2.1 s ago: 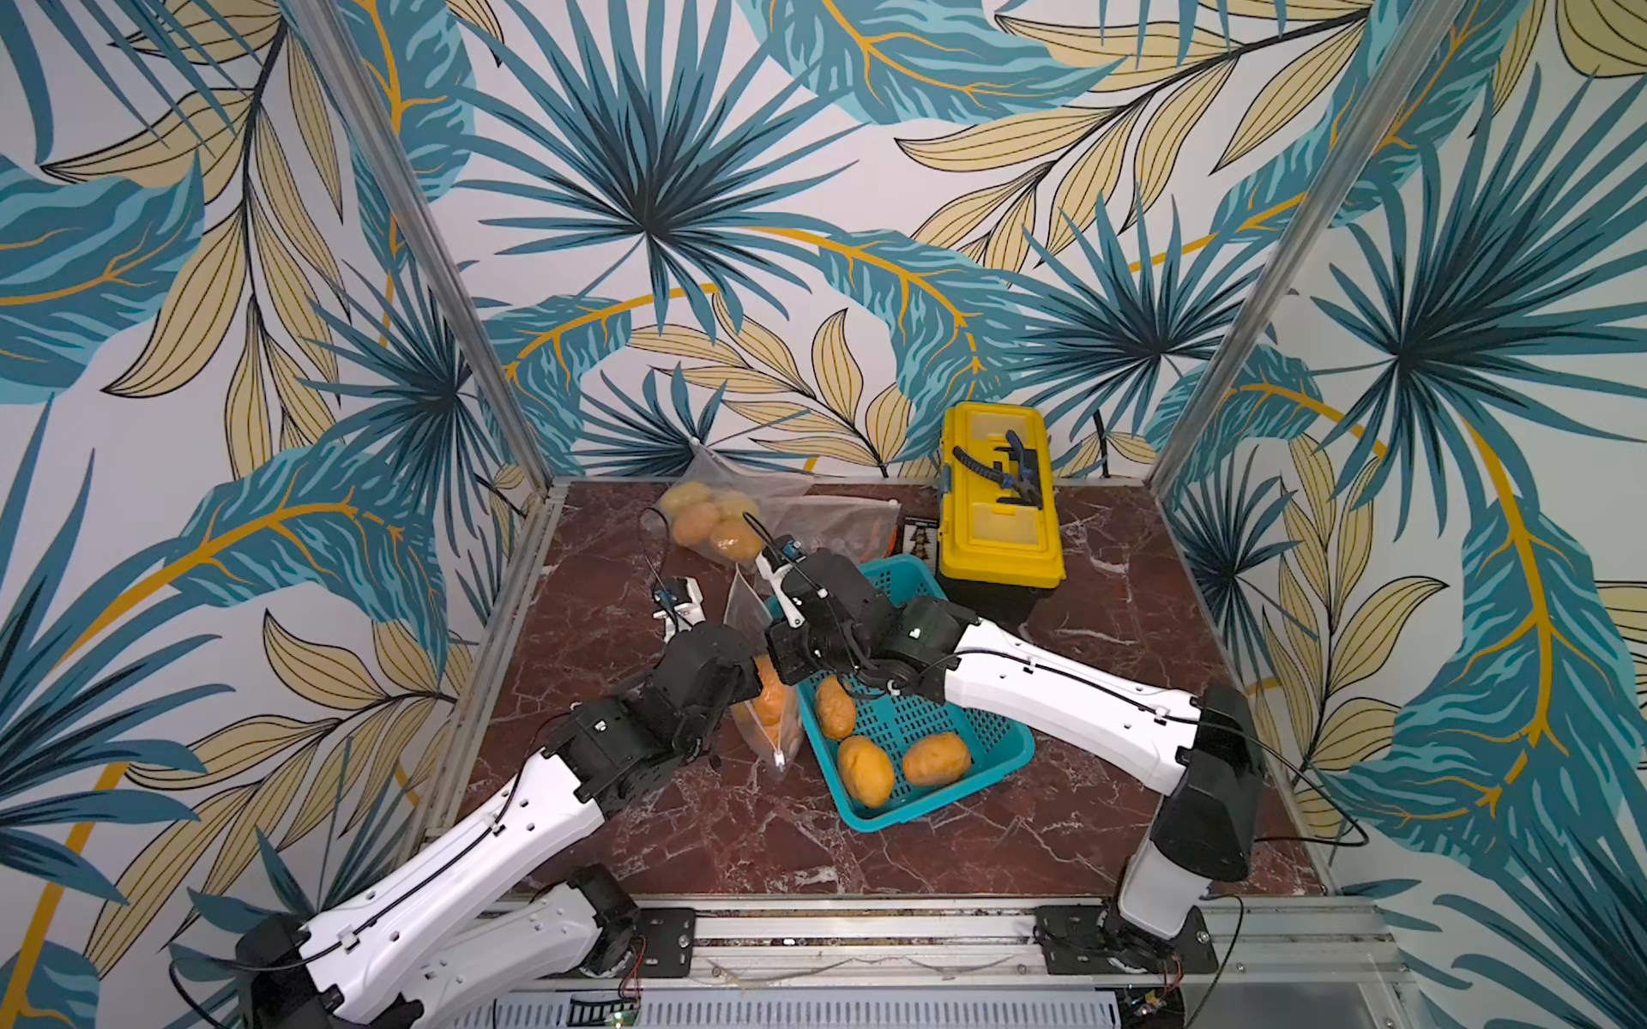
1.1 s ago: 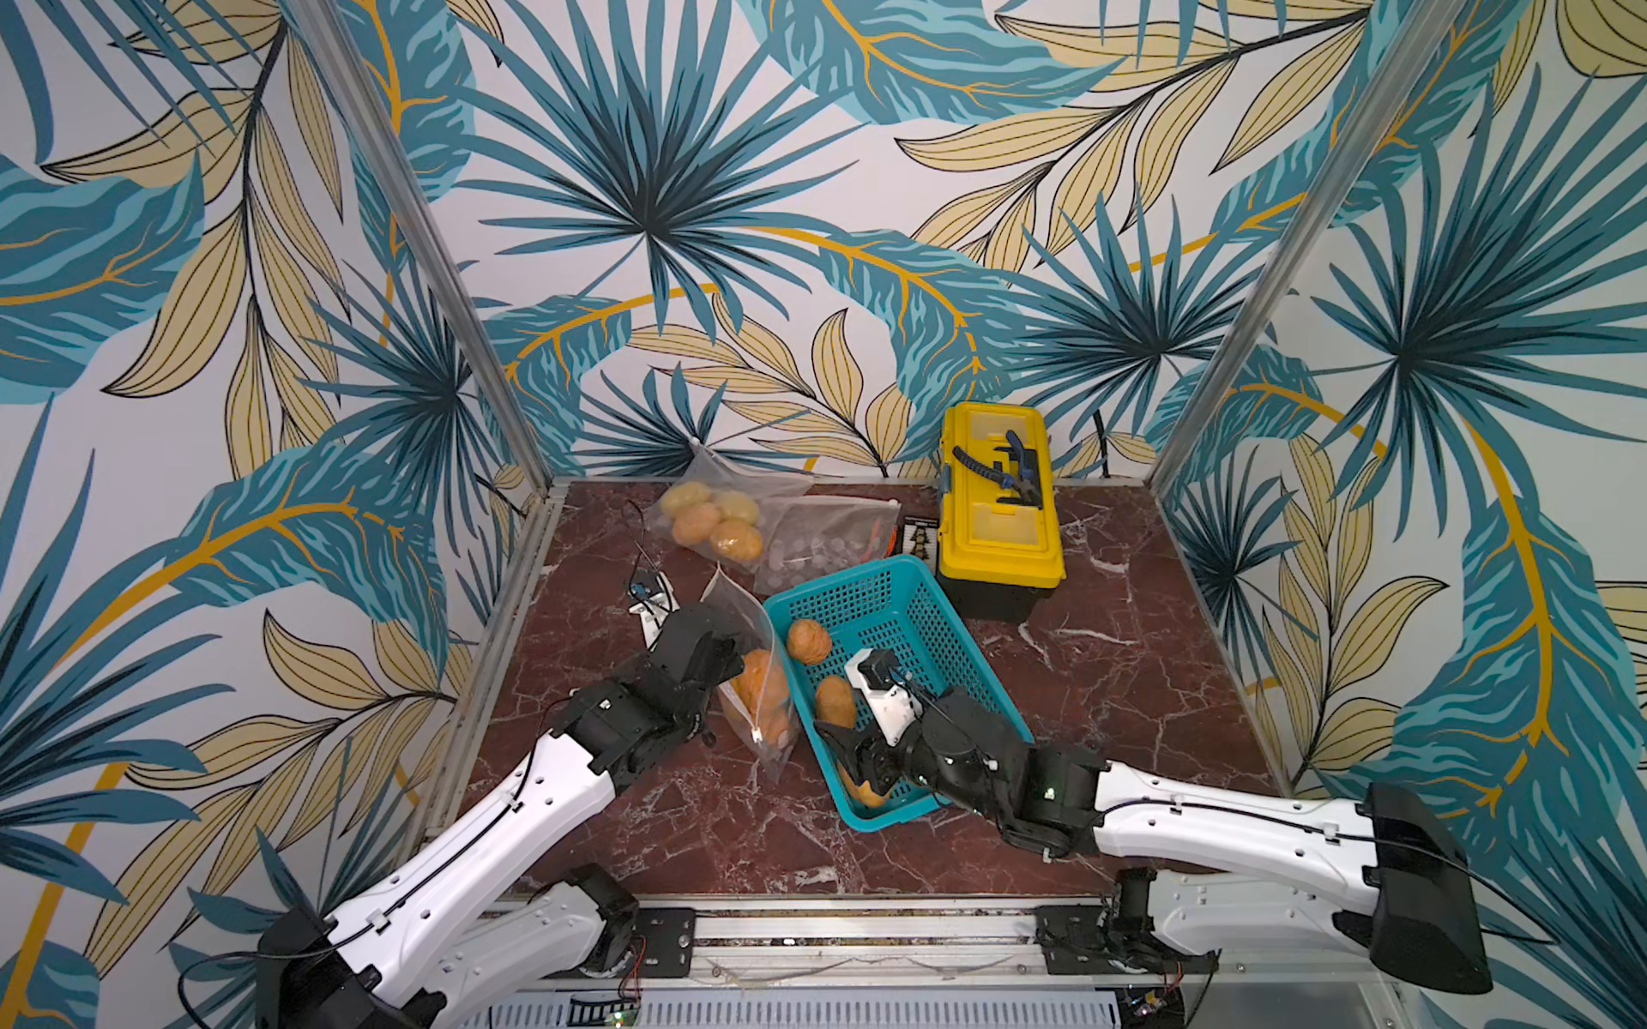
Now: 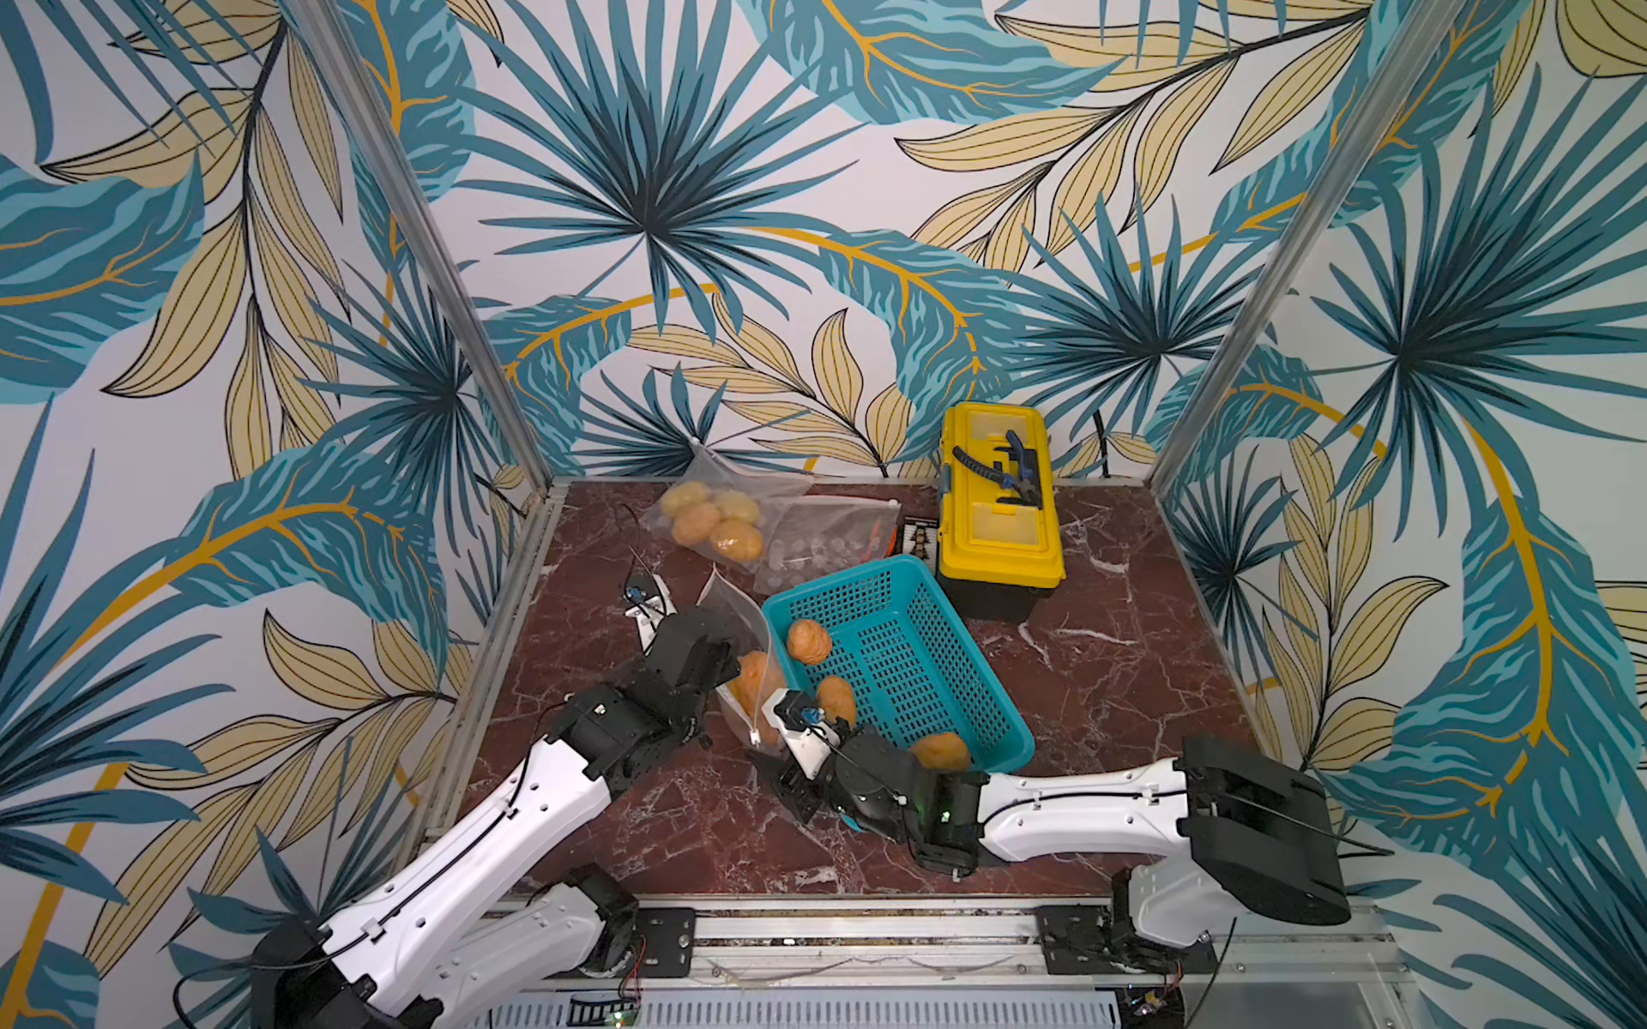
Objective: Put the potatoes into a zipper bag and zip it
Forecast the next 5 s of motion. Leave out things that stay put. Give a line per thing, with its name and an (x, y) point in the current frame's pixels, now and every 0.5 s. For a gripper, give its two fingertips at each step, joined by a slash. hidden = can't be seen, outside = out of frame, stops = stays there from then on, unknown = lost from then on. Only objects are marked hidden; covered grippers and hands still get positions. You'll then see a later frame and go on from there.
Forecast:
clear zipper bag with three potatoes: (739, 661) (740, 661) (742, 663) (744, 666) (740, 662) (737, 662) (733, 664) (731, 664) (731, 664) (731, 666) (751, 713)
yellow potato: (728, 684) hidden hidden hidden hidden hidden hidden hidden hidden hidden (736, 725)
pinkish potato: (754, 674) (755, 675) (757, 680) (759, 684) (757, 686) (756, 686) (754, 684) (750, 682) (749, 682) (749, 687) (764, 710)
robot's left gripper: (700, 635)/(700, 635) (699, 637)/(700, 637) (698, 640)/(705, 636) (688, 677)/(745, 646) (712, 698)/(767, 668) (736, 711)/(788, 684) (756, 699)/(778, 688) (767, 698)/(786, 690) (776, 694)/(781, 691) (761, 684)/(765, 682) (730, 661)/(734, 658)
robot's right gripper: (752, 759)/(773, 731) (774, 734)/(774, 733) (777, 734)/(777, 734) (787, 724)/(788, 723) (792, 700)/(792, 700) (788, 702)/(788, 701) (786, 701)/(786, 701) (779, 701)/(779, 700) (777, 703)/(778, 703) (781, 721)/(782, 720) (796, 738)/(796, 738)

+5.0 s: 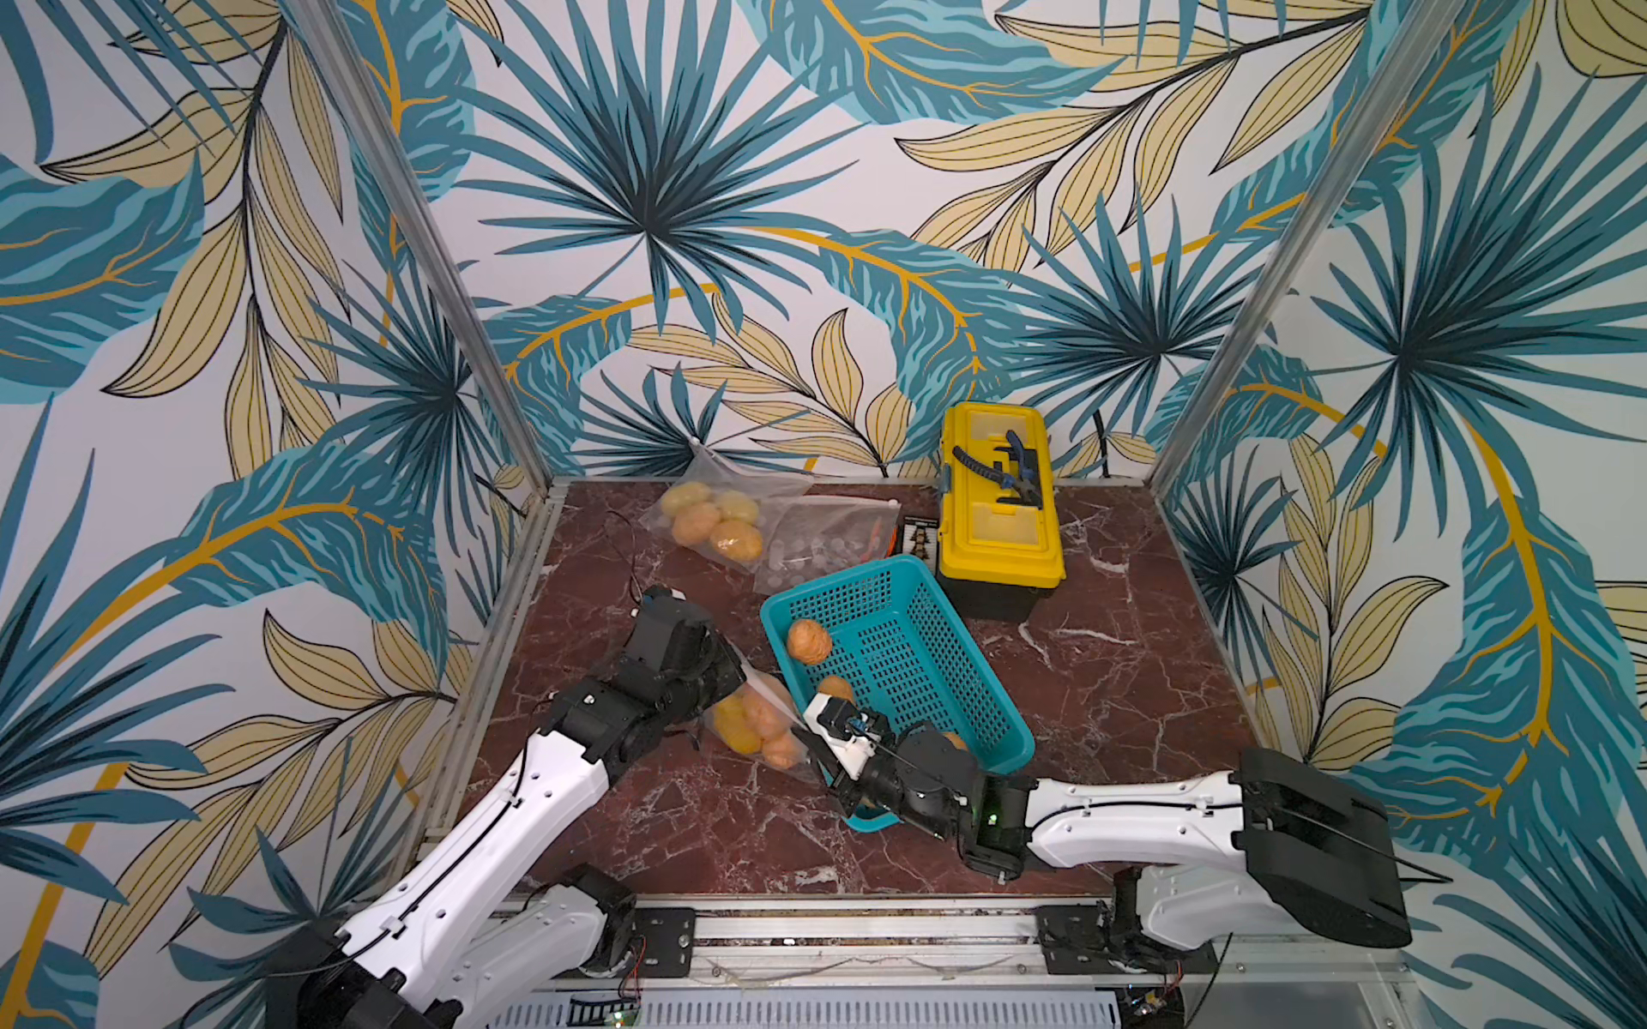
clear zipper bag with three potatoes: (751, 713) (748, 711) (731, 706) (695, 694) (685, 612) (690, 579) (696, 564) (697, 555) stops
teal plastic basket: (898, 689) (898, 689) (898, 689) (898, 689) (898, 689) (898, 689) (898, 689) (897, 698) (895, 723) stops
oblong brown potato: (834, 705) (834, 705) (834, 705) (834, 705) (834, 705) (834, 705) (834, 705) (834, 712) (831, 732) stops
large golden potato: hidden hidden hidden (867, 769) (867, 769) (867, 769) (867, 769) (868, 775) (867, 796) stops
oval orange-brown potato: (937, 759) (937, 759) (937, 759) (937, 759) (937, 759) (937, 759) (937, 759) (934, 763) (928, 781) (924, 795) (924, 795)
yellow potato: (736, 725) (738, 729) (722, 729) (682, 724) (676, 643) (680, 610) (684, 595) (684, 587) (684, 584) (684, 576) hidden
pinkish potato: (764, 710) (766, 712) (751, 705) (713, 686) (695, 606) (699, 575) (709, 561) hidden hidden hidden hidden
small pinkish potato: (780, 749) (781, 755) (769, 751) (737, 732) (720, 637) (723, 608) (729, 599) stops
robot's left gripper: (730, 661)/(734, 658) (685, 623)/(688, 619) (677, 619)/(681, 615) (595, 617)/(598, 612) (600, 557)/(604, 552) (619, 512)/(621, 508) (609, 516)/(616, 505) (620, 541)/(665, 490) (700, 548)/(759, 515) (760, 540)/(821, 521) (781, 555)/(839, 542)
robot's right gripper: (796, 738)/(796, 738) (803, 742)/(803, 742) (802, 739)/(802, 738) (763, 676)/(763, 676) (743, 562)/(743, 562) (755, 539)/(772, 531) (820, 526)/(867, 517) (843, 528)/(898, 524) (862, 576)/(915, 573) (864, 575)/(917, 573) (849, 523)/(905, 525)

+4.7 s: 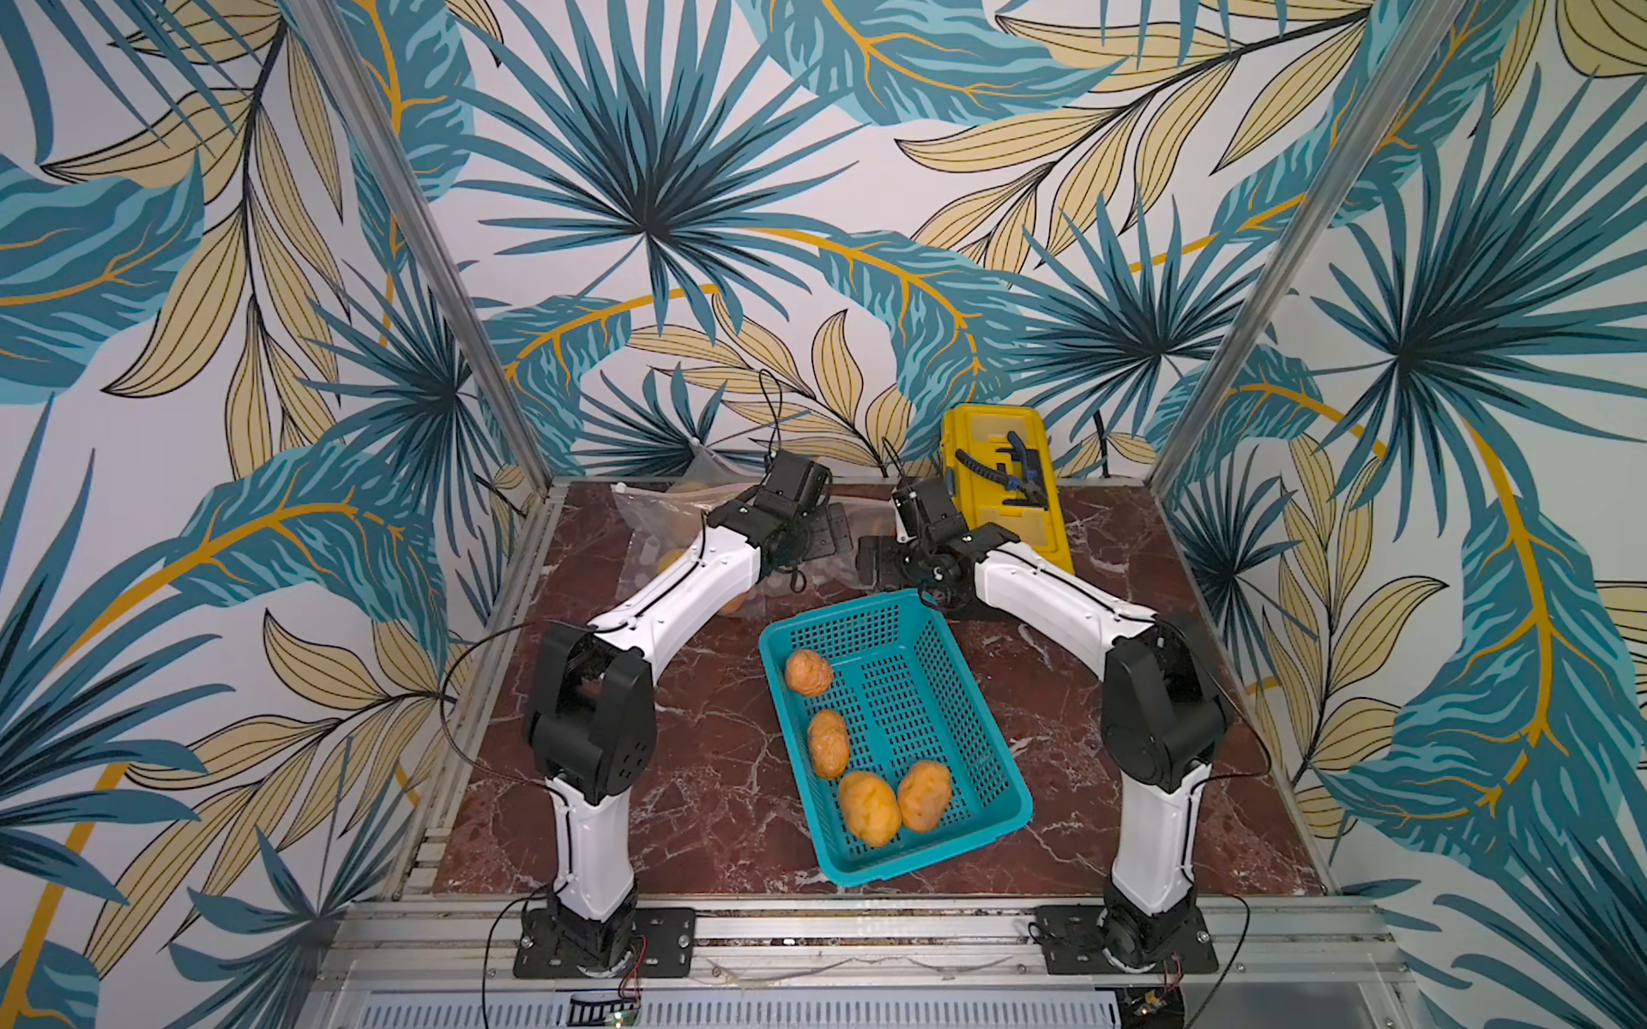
clear dotted zipper bag: (829, 535) (827, 535) (823, 537) (822, 538) (851, 525) (873, 514) (857, 585) (853, 621) (854, 639) stops
robot's left gripper: (780, 543)/(840, 529) (761, 553)/(818, 535) (715, 566)/(773, 539) (706, 569)/(764, 540) (694, 588)/(752, 561) (670, 634)/(725, 607) (689, 639)/(737, 615) (735, 615)/(775, 586) (788, 577)/(824, 539) (804, 570)/(836, 532) (822, 572)/(835, 555)
robot's right gripper: (860, 565)/(916, 563) (847, 529)/(900, 533) (840, 544)/(888, 556) (856, 544)/(862, 547) (870, 519)/(870, 519) (888, 503)/(888, 503) (866, 625)/(867, 625) (870, 666)/(871, 665) (877, 690)/(877, 690) stops

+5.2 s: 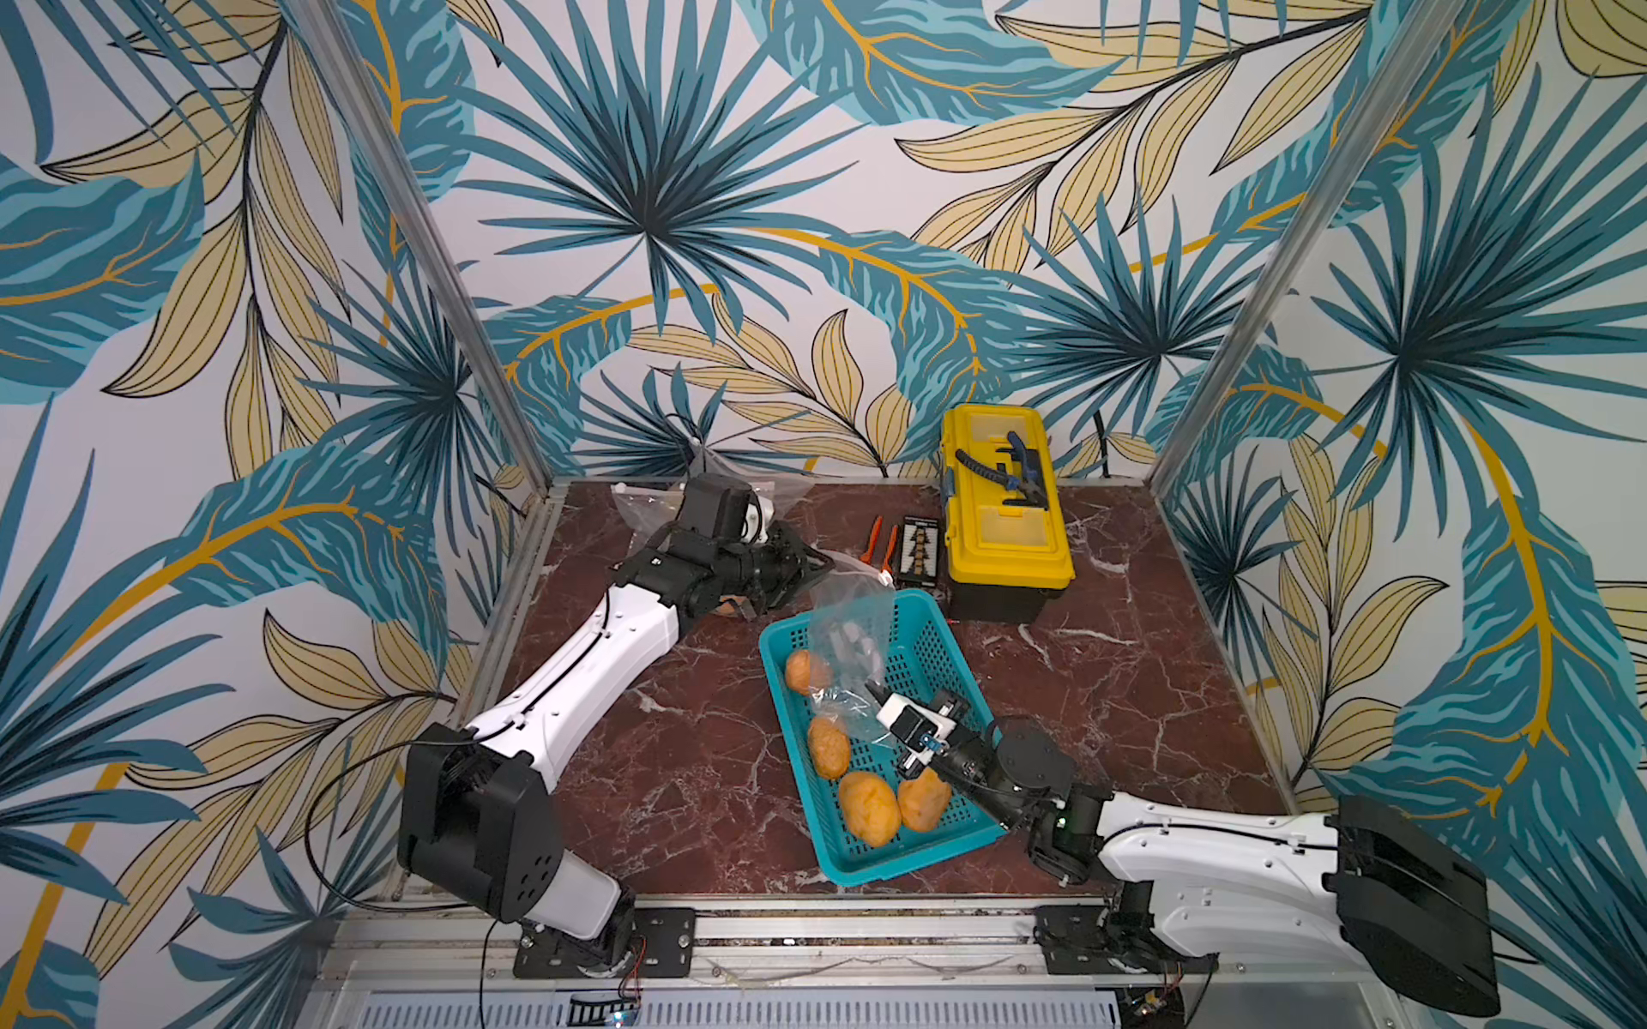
clear dotted zipper bag: (852, 651) (844, 630) (780, 558) (758, 628) (743, 683) (754, 677) stops
robot's left gripper: (828, 568)/(833, 562) (826, 555)/(827, 554) (762, 528)/(762, 528) (744, 561)/(745, 561) (789, 650)/(790, 650) (789, 644)/(790, 644) (795, 645)/(796, 645) (796, 645)/(797, 645) (791, 649)/(805, 647) (789, 655)/(812, 652) (786, 648)/(787, 648)
robot's right gripper: (867, 694)/(868, 694) (861, 706)/(886, 673) (884, 717)/(928, 663) (891, 694)/(951, 642) (877, 671)/(938, 638) (862, 668)/(919, 643) (809, 669)/(855, 649) (804, 662)/(830, 652) (820, 650)/(821, 650) stops

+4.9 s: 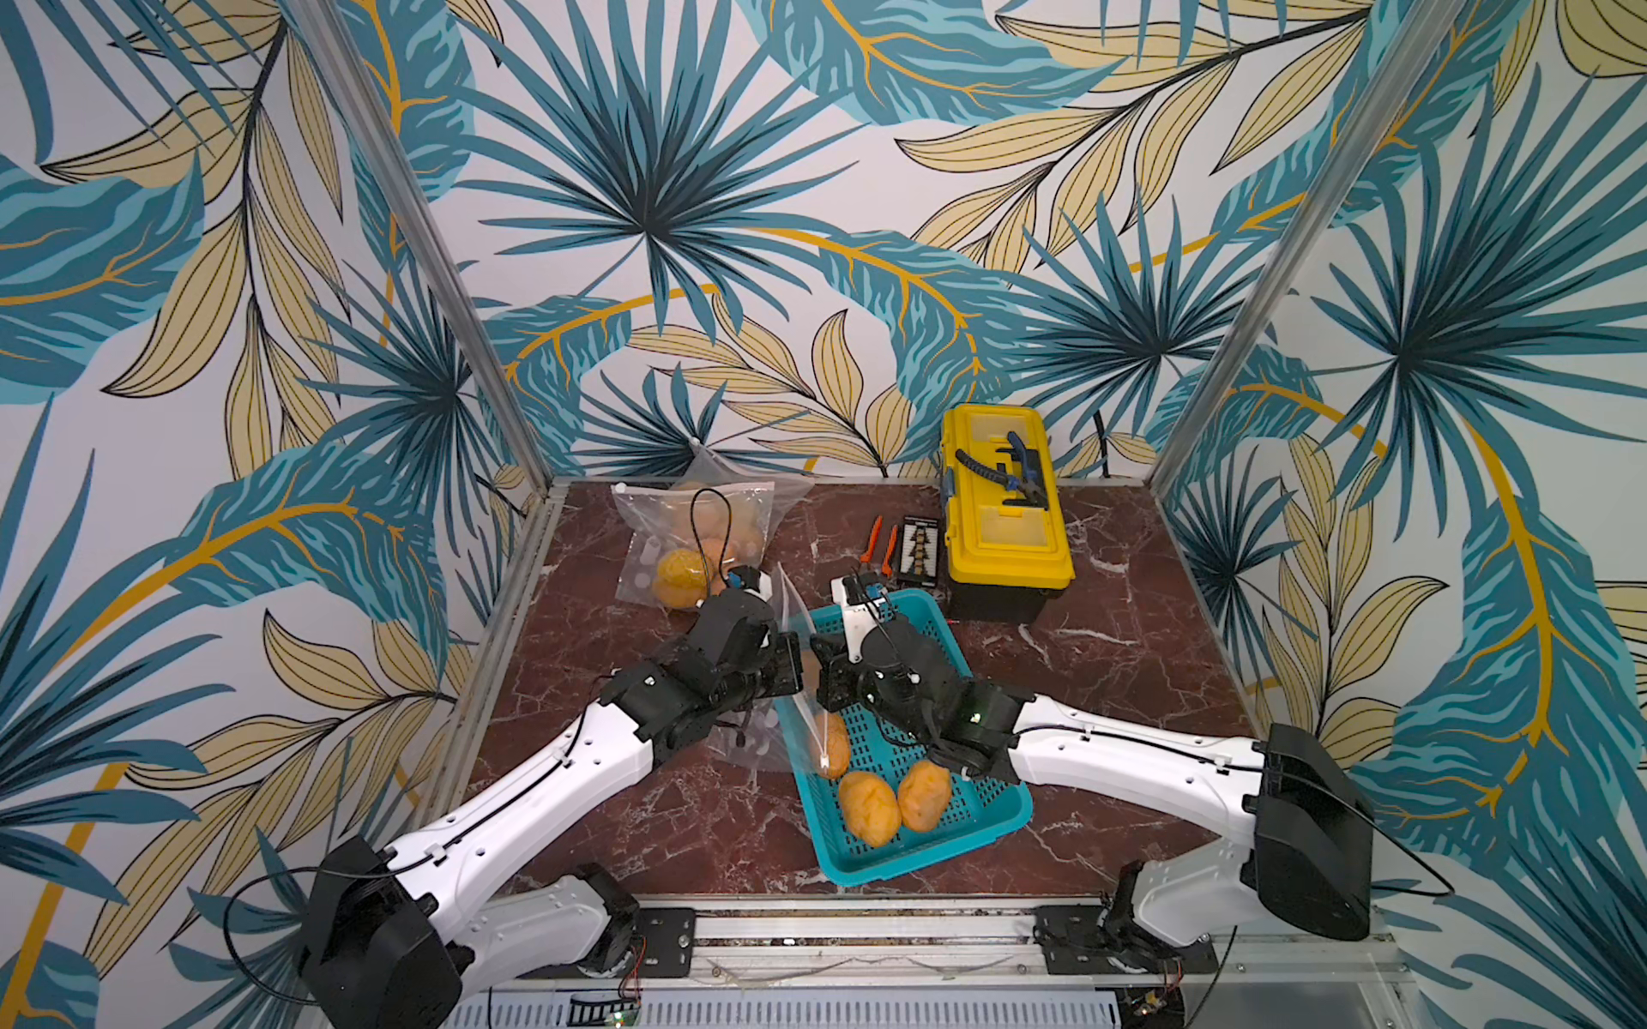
clear dotted zipper bag: (764, 677) (749, 687) (738, 688) (727, 688) (713, 683) (708, 682) (708, 682) (708, 682) (708, 682) (710, 682) (727, 683)
round brown potato: (808, 671) (808, 671) (808, 671) (808, 671) (808, 671) (808, 671) (808, 671) (808, 671) (808, 670) (818, 666) (855, 659)
robot's left gripper: (797, 652)/(798, 652) (736, 647)/(736, 646) (703, 660)/(704, 659) (722, 663)/(722, 663) (727, 661)/(728, 661) (727, 661)/(728, 661) (728, 662)/(729, 661) (729, 662)/(729, 662) (729, 662)/(730, 662) (733, 664)/(733, 663) (752, 661)/(753, 661)
robot's right gripper: (814, 649)/(814, 649) (819, 655)/(820, 655) (806, 663)/(808, 662) (786, 678)/(827, 661) (781, 672)/(836, 645) (839, 665)/(900, 642) (844, 668)/(902, 655) (797, 675)/(849, 663) (792, 680)/(840, 671) (805, 674)/(835, 668) (847, 670)/(877, 662)

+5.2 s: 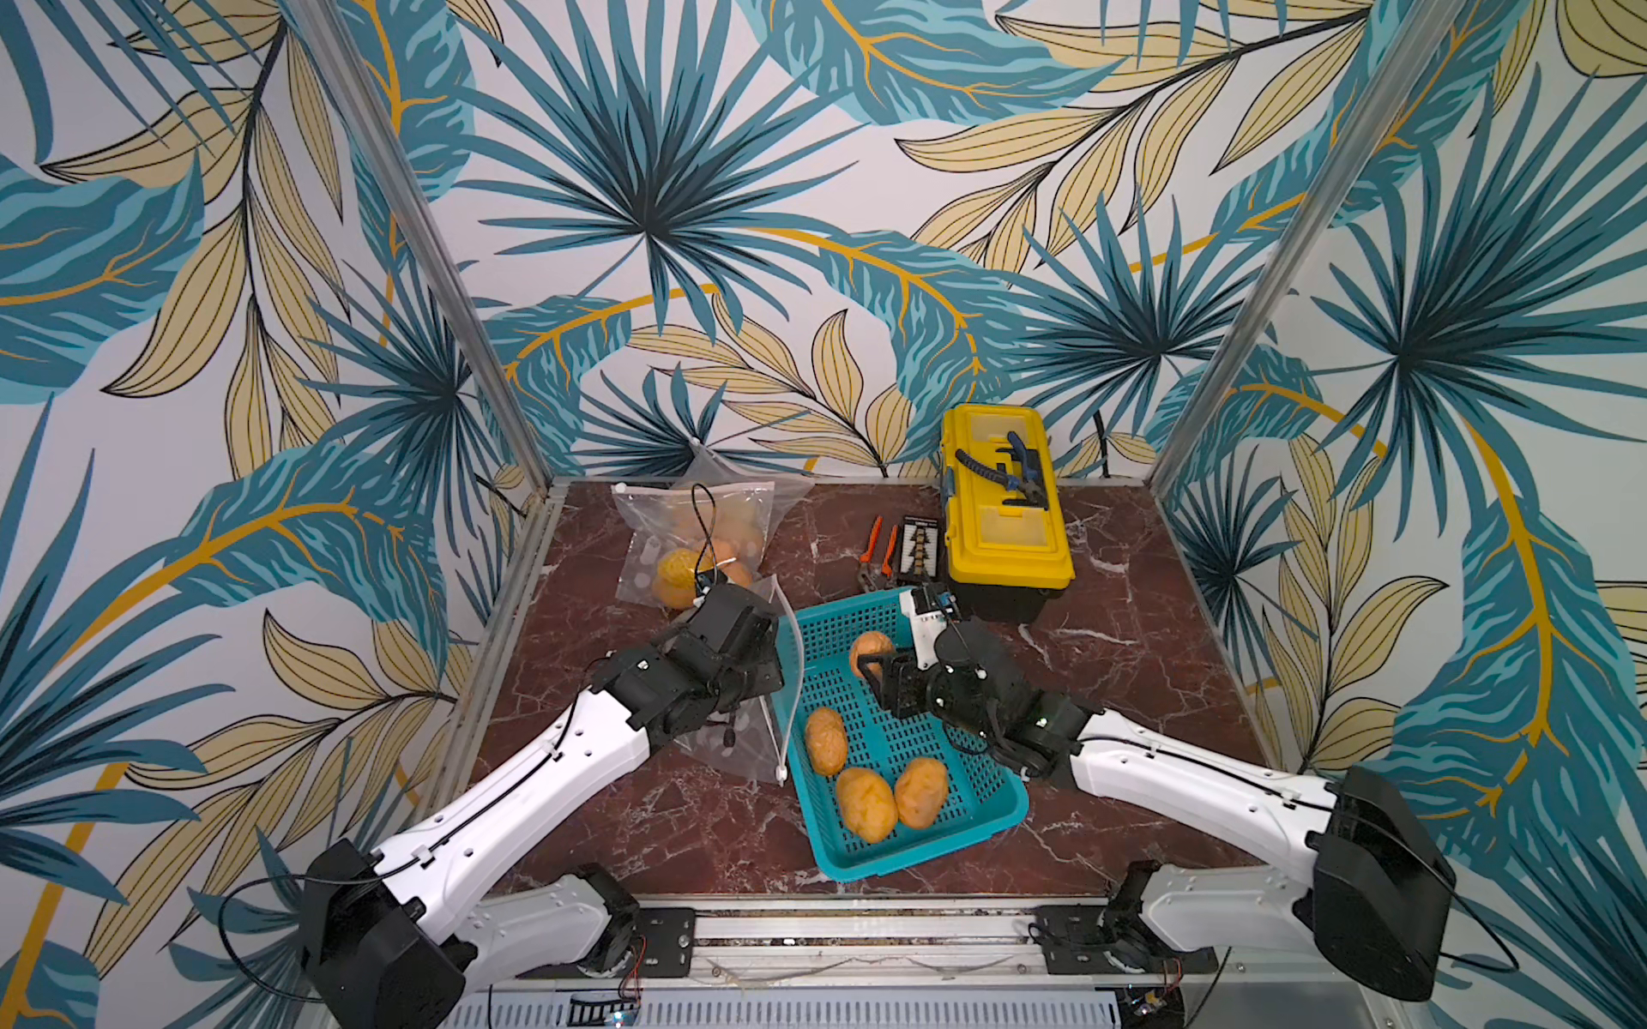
clear dotted zipper bag: (736, 684) (736, 684) (737, 688) (739, 697) (736, 697) (717, 701) (705, 708) stops
round brown potato: (872, 656) (839, 646) (792, 651) (790, 661) (782, 661) (720, 717) (685, 753) stops
robot's left gripper: (760, 661)/(761, 661) (763, 663)/(763, 663) (762, 664)/(762, 664) (754, 659)/(754, 659) (748, 660)/(748, 660) (722, 673)/(723, 673) (703, 680)/(703, 680) (720, 680)/(721, 679) stops
robot's right gripper: (862, 669)/(891, 660) (834, 667)/(858, 652) (780, 674)/(801, 659) (781, 674)/(805, 662) (774, 679)/(806, 664) (764, 676)/(803, 654) (769, 674)/(810, 654) (796, 678)/(836, 663) (851, 685)/(898, 670) (844, 726)/(898, 704) (816, 728)/(867, 708)

